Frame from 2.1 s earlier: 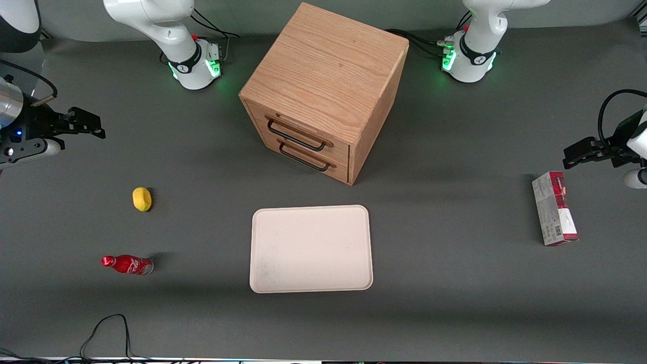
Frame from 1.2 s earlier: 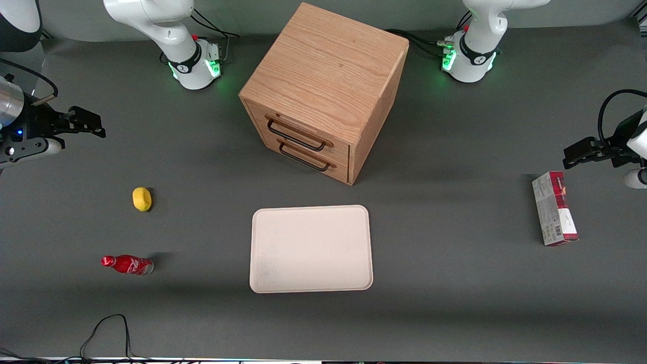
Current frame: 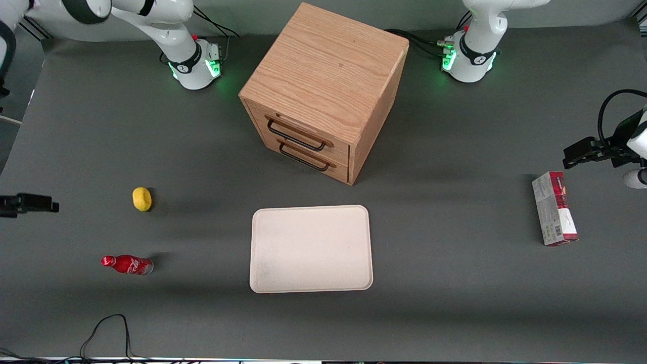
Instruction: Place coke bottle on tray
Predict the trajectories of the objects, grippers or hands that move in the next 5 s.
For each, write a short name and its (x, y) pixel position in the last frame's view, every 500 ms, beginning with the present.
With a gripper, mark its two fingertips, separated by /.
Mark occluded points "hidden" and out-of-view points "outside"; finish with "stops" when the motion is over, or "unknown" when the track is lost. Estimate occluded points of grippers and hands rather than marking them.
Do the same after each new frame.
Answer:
red coke bottle: (128, 265) (128, 265) (128, 265) (128, 265) (128, 265) (128, 265) (128, 264) (126, 261) (118, 249) (91, 209) (102, 187)
gripper: (20, 214)/(58, 209) (26, 231)/(64, 225) (50, 253)/(85, 247) (78, 263)/(110, 257) (92, 268)/(123, 263) (96, 267)/(126, 262) (110, 264)/(123, 262) (111, 264)/(122, 262) (100, 252)/(111, 250) (60, 202)/(72, 199) (66, 177)/(79, 175)

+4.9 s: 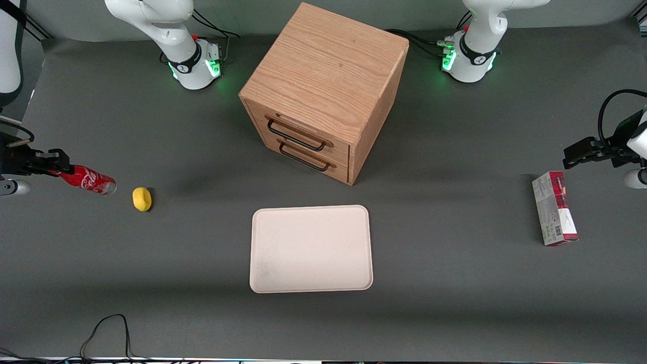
red coke bottle: (86, 179) (149, 211) (213, 243) (243, 258) (256, 265) stops
gripper: (60, 173)/(73, 171) (117, 202)/(130, 202) (199, 239)/(210, 241) (241, 256)/(250, 260) (243, 258)/(253, 261) (240, 258)/(258, 265) (234, 256)/(262, 266) (225, 250)/(255, 260) (138, 197)/(173, 197) (84, 151)/(122, 146) (96, 140)/(133, 133)

